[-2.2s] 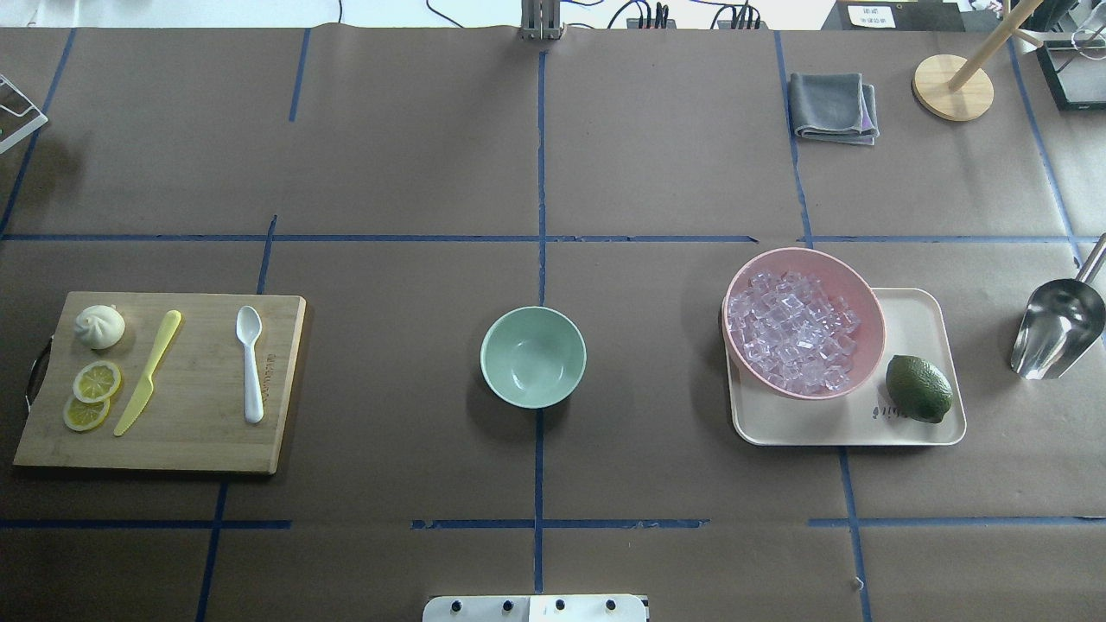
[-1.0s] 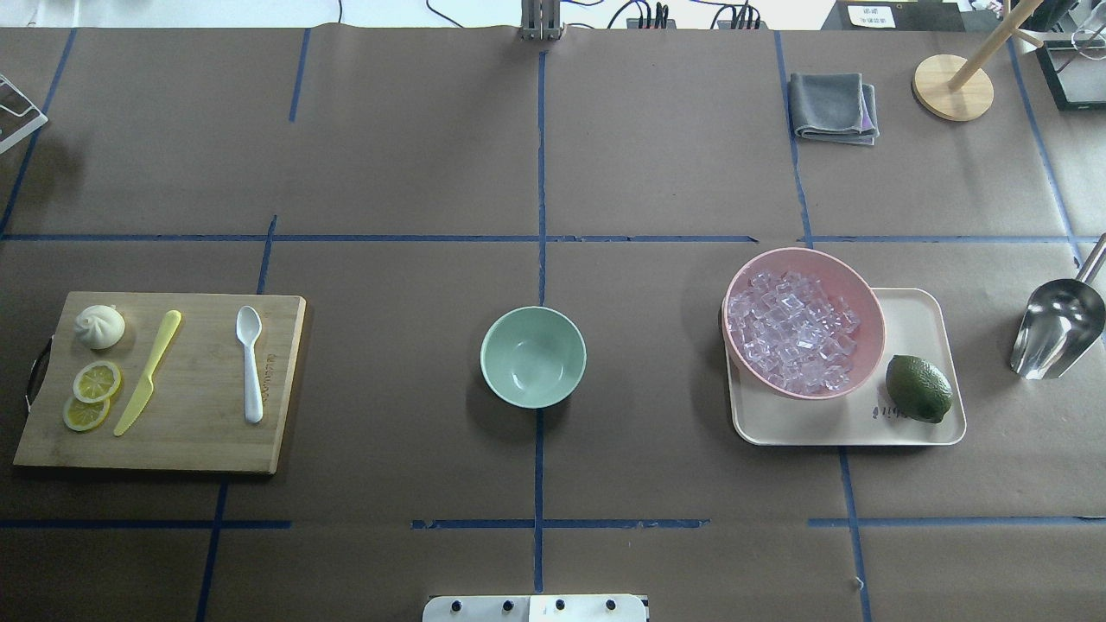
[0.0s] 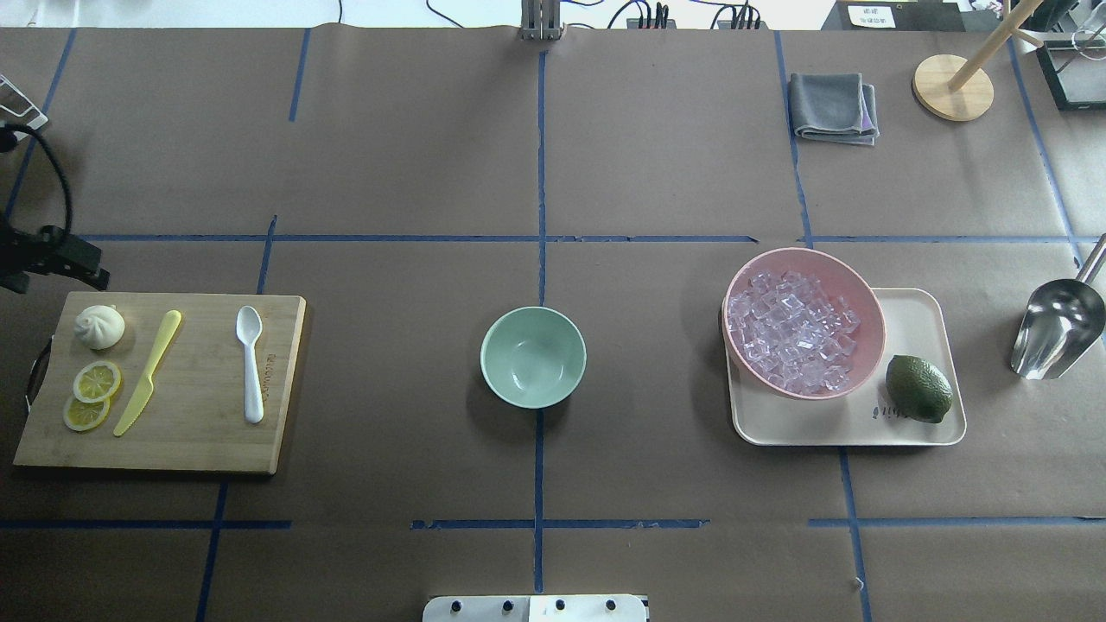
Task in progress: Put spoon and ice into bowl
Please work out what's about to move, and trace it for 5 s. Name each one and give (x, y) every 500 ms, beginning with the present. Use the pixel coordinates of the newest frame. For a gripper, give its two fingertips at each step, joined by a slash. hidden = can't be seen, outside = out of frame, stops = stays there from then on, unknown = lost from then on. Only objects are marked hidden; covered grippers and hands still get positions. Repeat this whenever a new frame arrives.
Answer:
white plastic spoon: (251, 359) (251, 359) (251, 359) (251, 359) (251, 359) (251, 359) (251, 359) (251, 360) (252, 360) (285, 339) (373, 348)
robot's left gripper: (24, 282)/(97, 280) (140, 336)/(213, 328) (193, 346)/(262, 339) (216, 360)/(283, 355) (225, 366)/(280, 362) (232, 368)/(275, 365) (236, 369)/(271, 367) (240, 370)/(266, 368) (249, 368)/(261, 367) (275, 348)/(287, 348) (375, 350)/(385, 353)

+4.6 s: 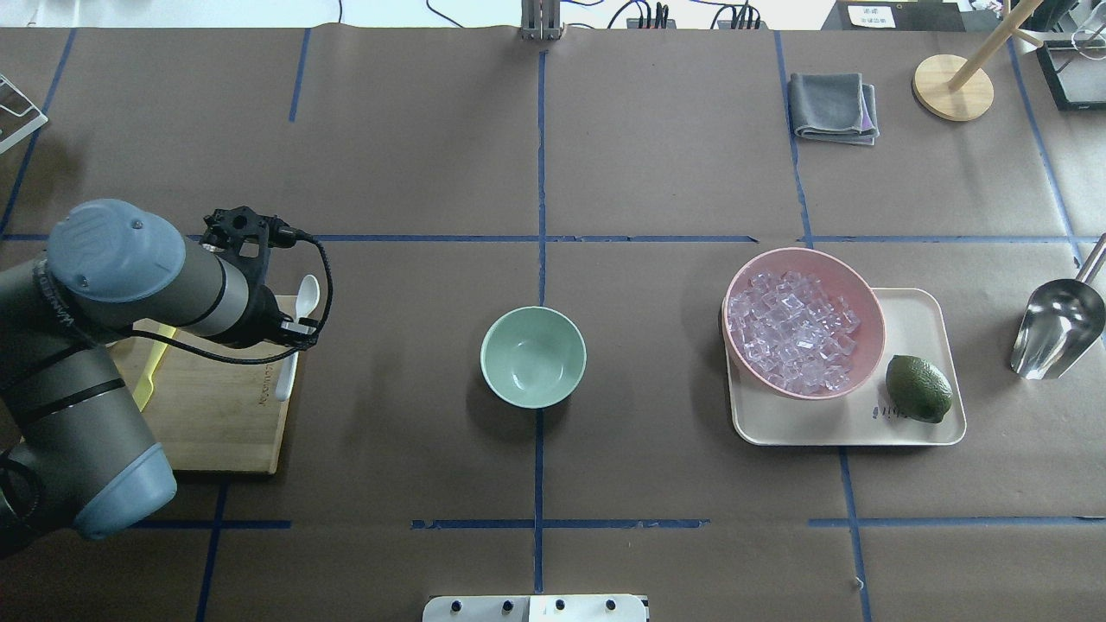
white plastic spoon: (297, 332) (399, 353) (457, 373) (500, 379) (513, 366) stops
robot's left gripper: (295, 342)/(306, 344) (399, 357)/(410, 361) (455, 385)/(465, 391) (495, 382)/(505, 390) (506, 370)/(515, 378) (494, 355)/(522, 376) (427, 318)/(484, 351) (241, 255)/(294, 288) outside/(2, 248) outside outside
robot's right gripper: outside outside outside outside outside outside outside outside outside outside (1029, 222)/(1096, 213)

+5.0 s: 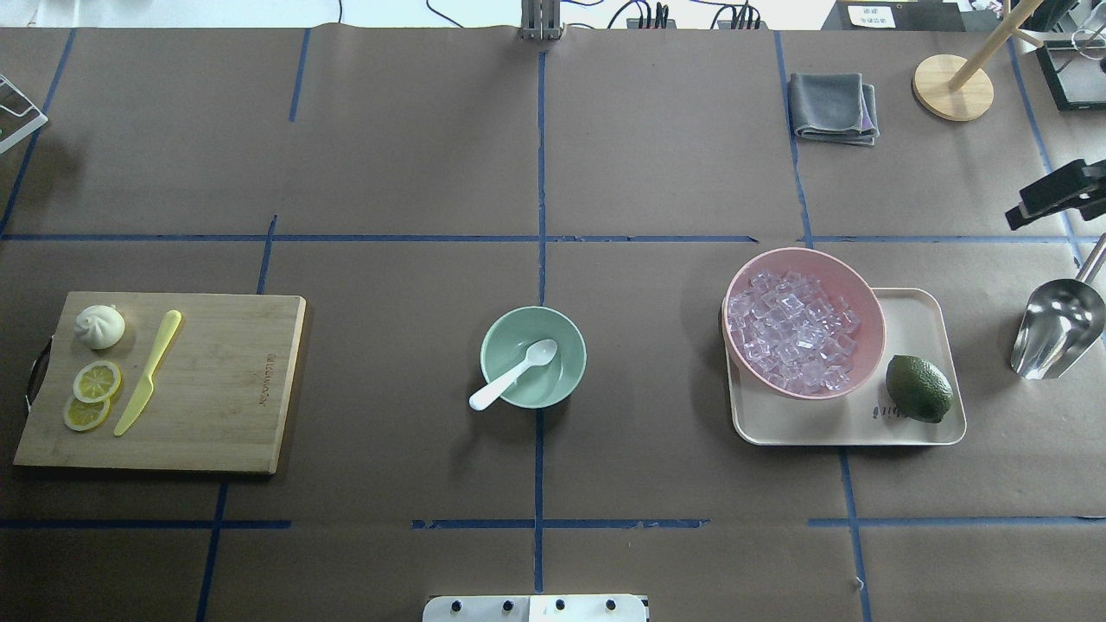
clear ice cube: (793, 339) (793, 339) (793, 339) (793, 339) (793, 339) (793, 339) (791, 329) (759, 316) (695, 313) hidden hidden
robot's right gripper: (1013, 224)/(1080, 214) (866, 256)/(934, 245) (786, 292)/(857, 298) (770, 324)/(834, 328) (783, 335)/(835, 337) (785, 338)/(824, 340) (796, 334)/(813, 335) (756, 316)/(773, 316) (643, 314)/(661, 316) (559, 352)/(576, 354) (517, 362)/(533, 365)

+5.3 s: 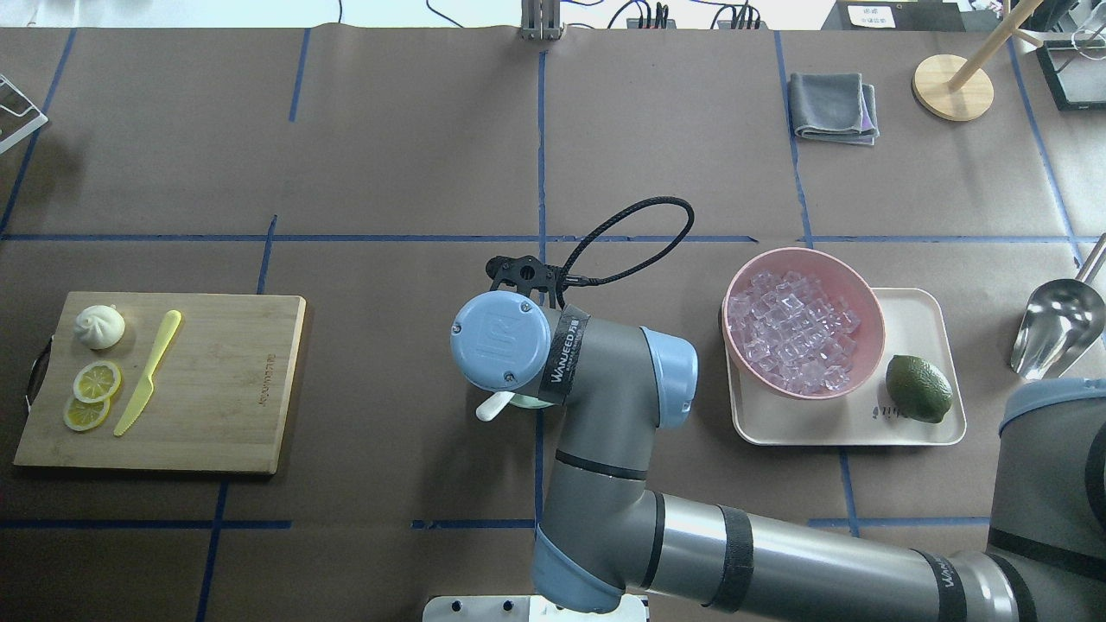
robot's right gripper: (512, 361)/(528, 363) (498, 355)/(538, 362) (490, 325)/(558, 337) (530, 272)/(602, 281) (673, 197)/(747, 194) (879, 157)/(949, 139) (1074, 197)/outside outside outside stops

